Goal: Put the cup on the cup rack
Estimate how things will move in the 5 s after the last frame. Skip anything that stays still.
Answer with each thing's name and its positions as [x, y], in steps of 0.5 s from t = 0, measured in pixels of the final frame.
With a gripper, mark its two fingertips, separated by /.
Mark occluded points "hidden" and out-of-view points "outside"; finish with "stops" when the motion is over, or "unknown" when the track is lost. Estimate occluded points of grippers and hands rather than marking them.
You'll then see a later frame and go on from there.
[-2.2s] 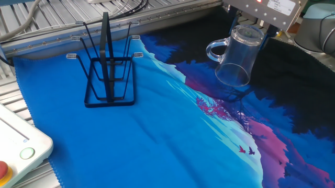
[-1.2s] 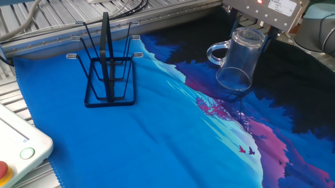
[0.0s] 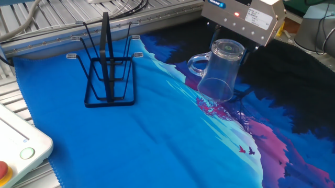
clear glass mug: [219, 70] [218, 70] [218, 69] [218, 70] [216, 71] [213, 69] [209, 57] [205, 45] [203, 37] [204, 35] [205, 33]
robot gripper: [211, 49]/[240, 64] [210, 49]/[239, 64] [210, 48]/[239, 63] [209, 49]/[239, 64] [207, 50]/[237, 65] [205, 47]/[236, 63] [200, 33]/[233, 49] [196, 20]/[230, 35] [194, 11]/[229, 26] [195, 9]/[230, 24] [196, 6]/[232, 22]

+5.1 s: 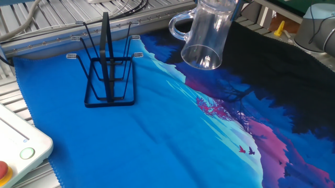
clear glass mug: [205, 32] [207, 32] [207, 32] [196, 29] [175, 24] [153, 23] [147, 18] [148, 12] [143, 12] [134, 18] [125, 28]
black metal cup rack: [108, 66] [108, 66] [108, 66] [108, 66] [108, 66] [108, 66] [108, 66] [108, 66] [108, 66] [105, 66] [96, 67]
robot gripper: [196, 6]/[232, 21] [198, 5]/[234, 21] [198, 5]/[233, 20] [186, 3]/[221, 17] [164, 0]/[198, 12] [141, 0]/[173, 13] [135, 0]/[167, 6] [136, 0]/[168, 1] [131, 0]/[163, 2] [123, 3]/[154, 10] [115, 9]/[146, 21]

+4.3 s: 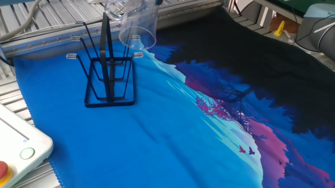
clear glass mug: [138, 14] [129, 24] [123, 30] [124, 29] [124, 28] [125, 31] [126, 32] [121, 29] [109, 31] [109, 31] [105, 26]
black metal cup rack: [108, 66] [100, 67] [95, 67] [95, 67] [94, 67] [94, 67] [94, 67] [92, 67] [84, 67] stops
robot gripper: [126, 0]/[158, 5] [118, 7]/[149, 16] [114, 10]/[144, 23] [115, 10]/[145, 22] [114, 9]/[144, 22] [115, 11]/[146, 24] [116, 12]/[147, 25] [111, 9]/[142, 23] [100, 9]/[131, 25] [100, 9]/[131, 26] [96, 5]/[128, 22]

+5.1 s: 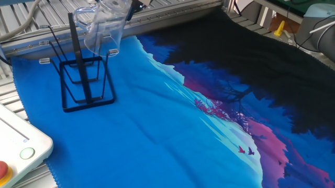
clear glass mug: [104, 26] [105, 27] [110, 30] [115, 31] [120, 31] [122, 31] [117, 35] [110, 39] [103, 43] [106, 46] [110, 49]
black metal cup rack: [82, 67] [82, 67] [82, 67] [83, 67] [88, 66] stops
robot gripper: [96, 4]/[127, 21] [96, 6]/[127, 23] [100, 9]/[131, 25] [105, 10]/[137, 25] [110, 10]/[142, 24] [112, 11]/[144, 24] [106, 14]/[138, 28] [98, 18]/[129, 32] [90, 21]/[121, 36] [91, 23]/[123, 37] [91, 25]/[126, 38]

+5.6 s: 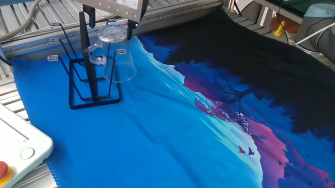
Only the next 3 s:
robot gripper: [92, 28]/[129, 40] [104, 18]/[142, 30] [126, 8]/[164, 20] [153, 27]/[182, 44] [159, 63]/[172, 74] [160, 68]/[169, 75] [160, 73]/[165, 76]

